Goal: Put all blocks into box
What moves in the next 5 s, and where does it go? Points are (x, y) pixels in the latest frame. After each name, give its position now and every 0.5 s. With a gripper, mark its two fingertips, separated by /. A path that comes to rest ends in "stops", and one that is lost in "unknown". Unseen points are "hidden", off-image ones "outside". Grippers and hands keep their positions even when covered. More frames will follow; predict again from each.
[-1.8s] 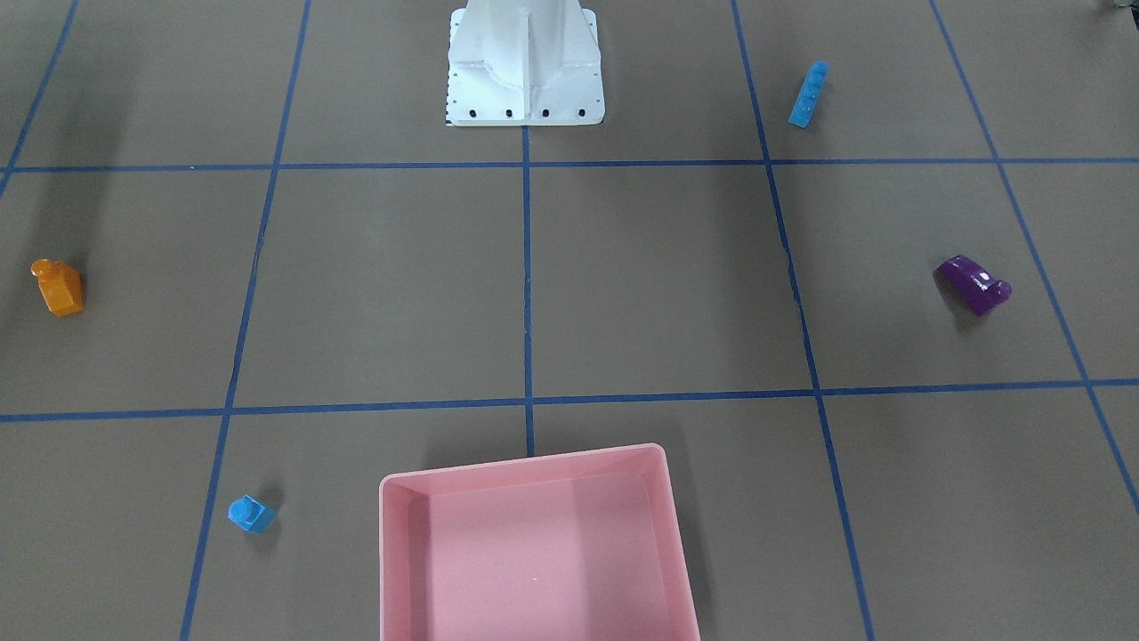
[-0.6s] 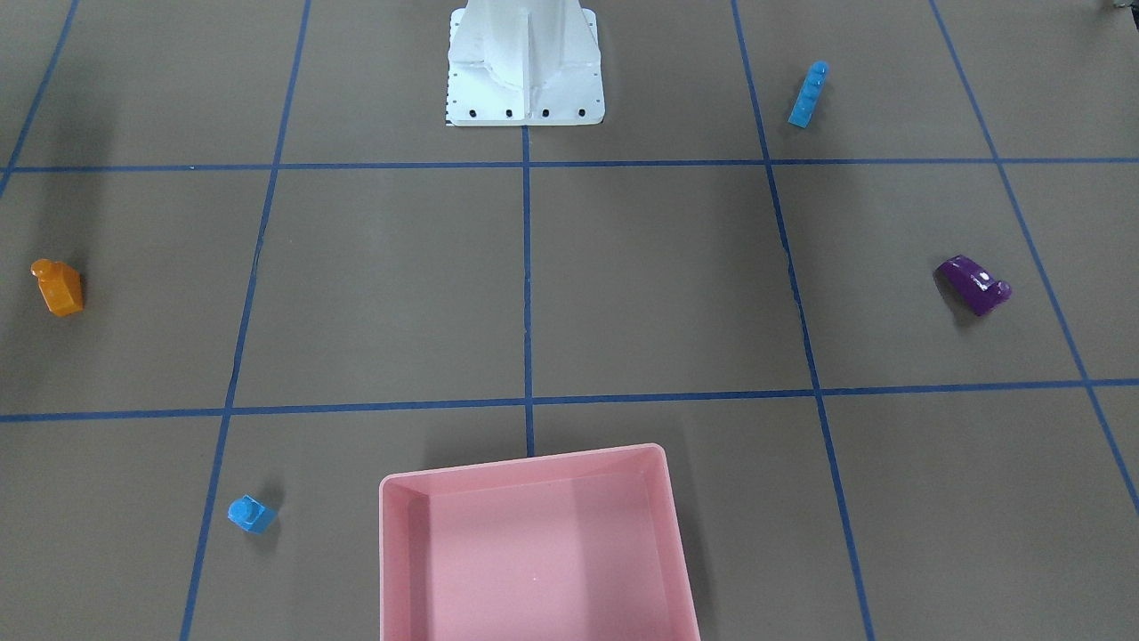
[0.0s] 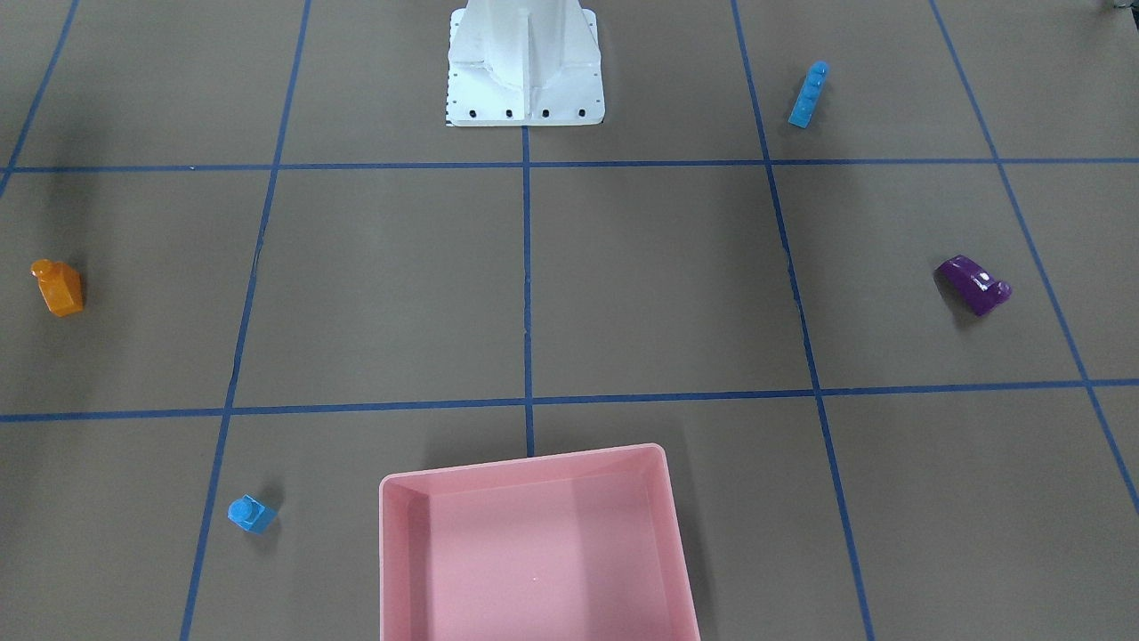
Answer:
orange block: (59, 287) (59, 287) (58, 288) (58, 290) (57, 293) (83, 320) (142, 372) (254, 449) (367, 526) (409, 555) (418, 561)
robot's right gripper: outside (30, 251)/outside (73, 283)/(6, 300) (75, 281)/(31, 294) (78, 283)/(54, 291) (96, 308)/(70, 316) (169, 360)/(140, 366) (270, 461)/(238, 464) (389, 516)/(357, 519) (444, 531)/(414, 533) (437, 540)/(397, 544)

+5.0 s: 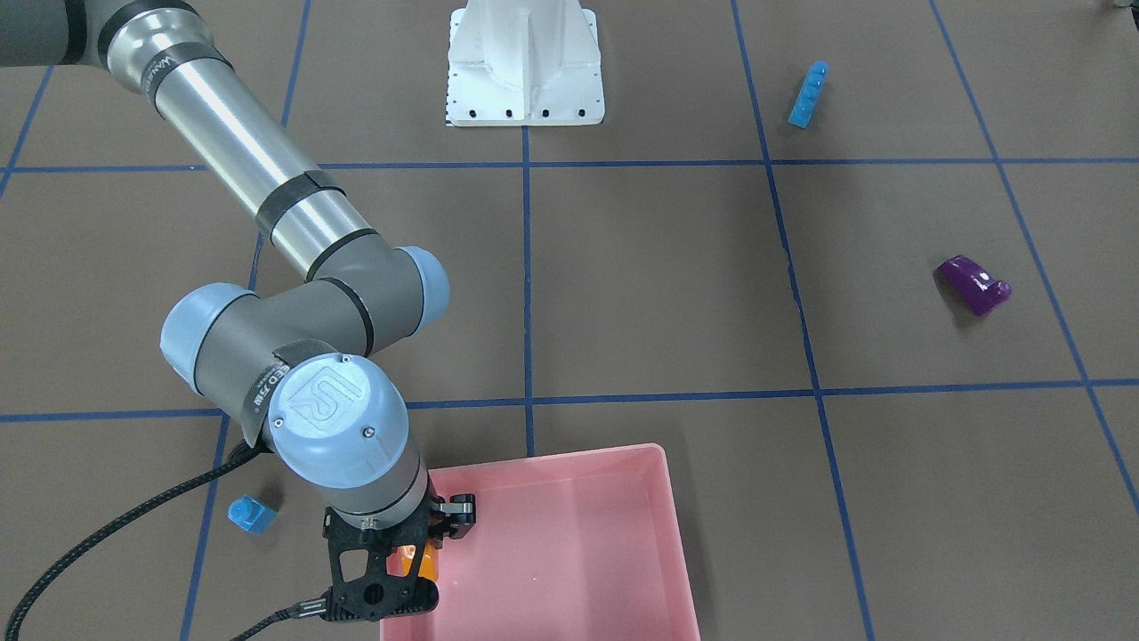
purple block: (974, 285) (974, 285) (974, 285) (974, 285) (974, 285) (974, 285) (974, 285) (974, 285) (937, 310) (885, 347) (793, 413)
robot's left gripper: outside outside outside/(1129, 172) (1128, 210)/(1064, 196) (1096, 247)/(1036, 251) (1046, 267)/(994, 279) (1018, 290)/(971, 303) (998, 301)/(971, 307) (968, 309)/(949, 311) (900, 368)/(877, 365) (784, 446)/(757, 443)
robot's right gripper: (437, 540)/(399, 543) (443, 541)/(360, 548) (396, 502)/(305, 508) (266, 387)/(171, 398) (65, 268)/outside outside outside stops

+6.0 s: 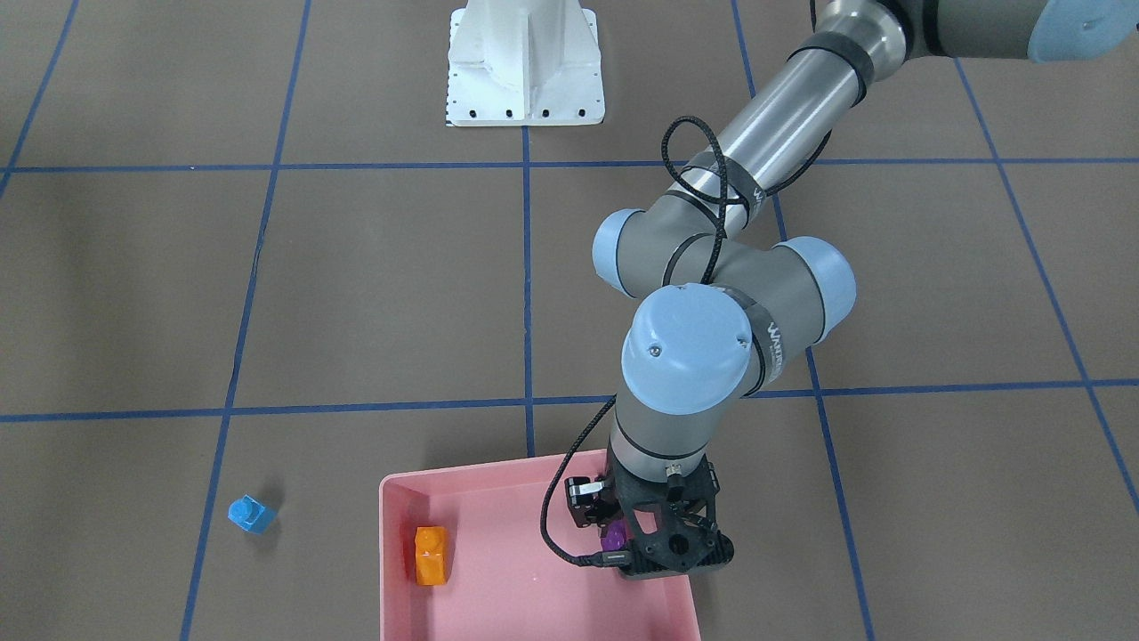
small blue block: (251, 515) (251, 515) (251, 515) (251, 515) (251, 515) (251, 515) (251, 515) (251, 515) (236, 521) (231, 530) (305, 538)
robot's left gripper: (657, 519)/(605, 524) (668, 493)/(590, 499) (725, 419)/(652, 418) (822, 299)/(751, 286) (928, 211)/(858, 189) (943, 201)/(873, 179) (942, 204)/(872, 182) (941, 206)/(871, 184) (940, 206)/(870, 184) (940, 206)/(870, 184) (964, 199)/(894, 181)
robot's right gripper: outside outside outside (30, 329)/outside (131, 392)/(49, 390) (233, 460)/(162, 446) (284, 498)/(217, 476) (297, 515)/(233, 491) (288, 510)/(242, 495) (244, 526)/(217, 519) (283, 537)/(254, 532)

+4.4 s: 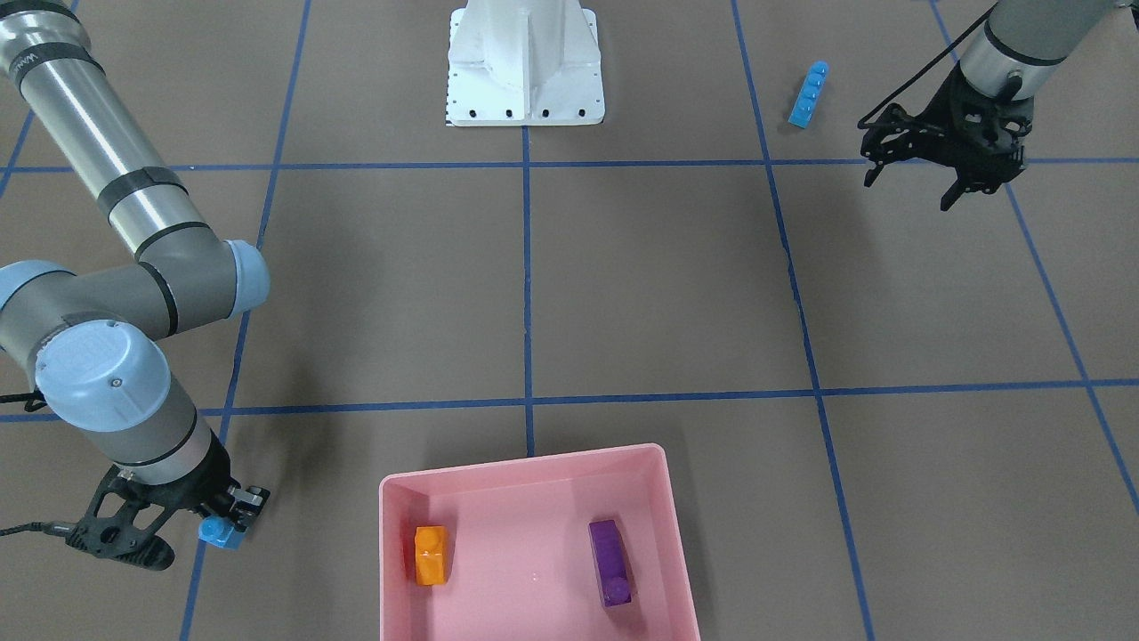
small blue block: (221, 529) (295, 537) (370, 545) (459, 530) (504, 518) (527, 511) (549, 503) stops
robot's left gripper: (939, 206)/(870, 184) (956, 202)/(887, 182) (1002, 185)/(931, 171) (1005, 184)/(935, 170) (1006, 184)/(935, 170) (1006, 185)/(936, 171) (1003, 181)/(934, 170) (980, 166)/(915, 153) (903, 147)/(846, 135) (864, 123)/(812, 106) (845, 105)/(796, 87)
robot's right gripper: (247, 523)/(221, 516) (272, 536)/(243, 531) (376, 537)/(343, 535) (489, 519)/(457, 521) (515, 503)/(486, 506) (530, 495)/(483, 501) (536, 478)/(455, 486) (449, 430)/(361, 437) (275, 371)/(181, 383) (166, 328)/(68, 344) (153, 322)/(54, 339)

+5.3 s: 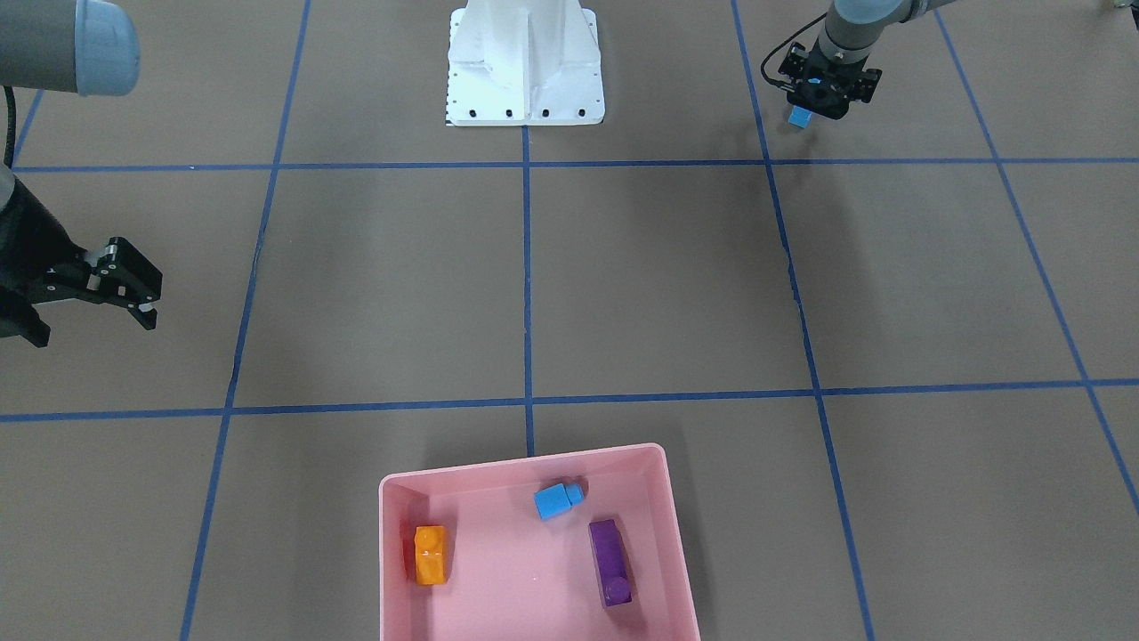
long blue block: (808, 94) (806, 95) (805, 96) (801, 95) (791, 96) (757, 114) (714, 150) (662, 210) (620, 341) (583, 476) (561, 520)
robot's left gripper: (844, 104)/(796, 87) (835, 103)/(789, 86) (823, 104)/(784, 90) (814, 103)/(792, 95) (806, 102)/(788, 96) (768, 117)/(748, 112) (719, 143)/(697, 140) (672, 208)/(647, 206) (619, 345)/(590, 350) (595, 468)/(566, 480) (570, 510)/(542, 524)
robot's right gripper: (152, 324)/(53, 341) (153, 325)/(53, 342) (153, 325)/(54, 341) (155, 325)/(56, 342) (155, 325)/(56, 342) (146, 325)/(47, 342) (73, 313)/outside outside outside outside outside

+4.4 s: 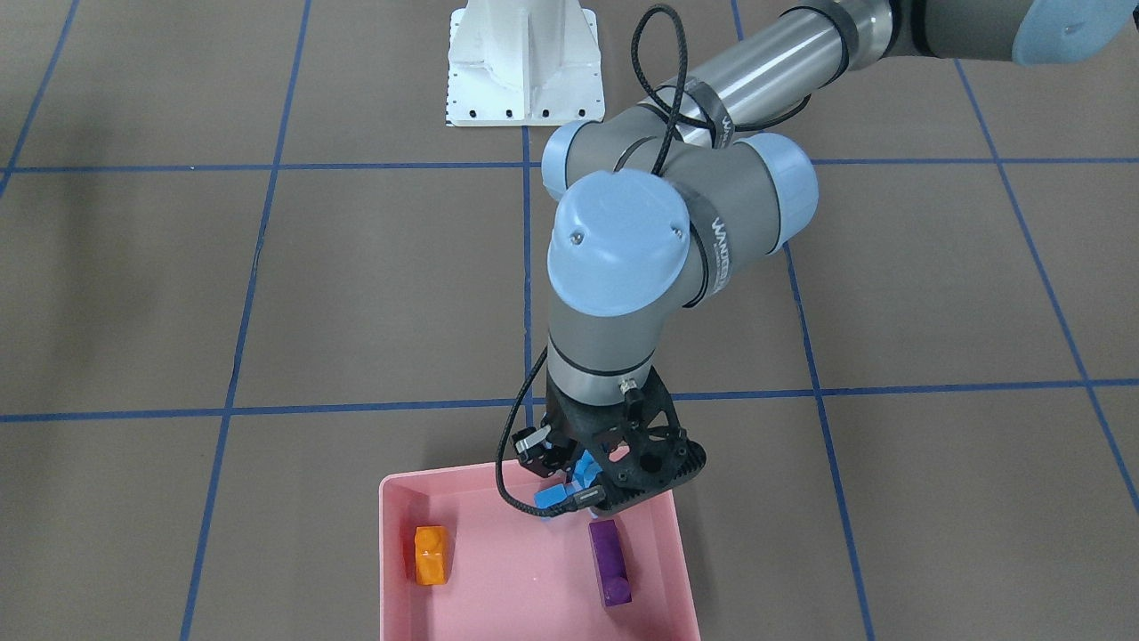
long blue block: (586, 470) (564, 514) (542, 557) (525, 591) stops
robot's left gripper: (599, 456)/(570, 468) (574, 510)/(546, 525) (564, 479)/(493, 509) (600, 412)/(523, 425) (770, 318)/(703, 312) (901, 250)/(837, 234) (923, 226)/(859, 207) stops

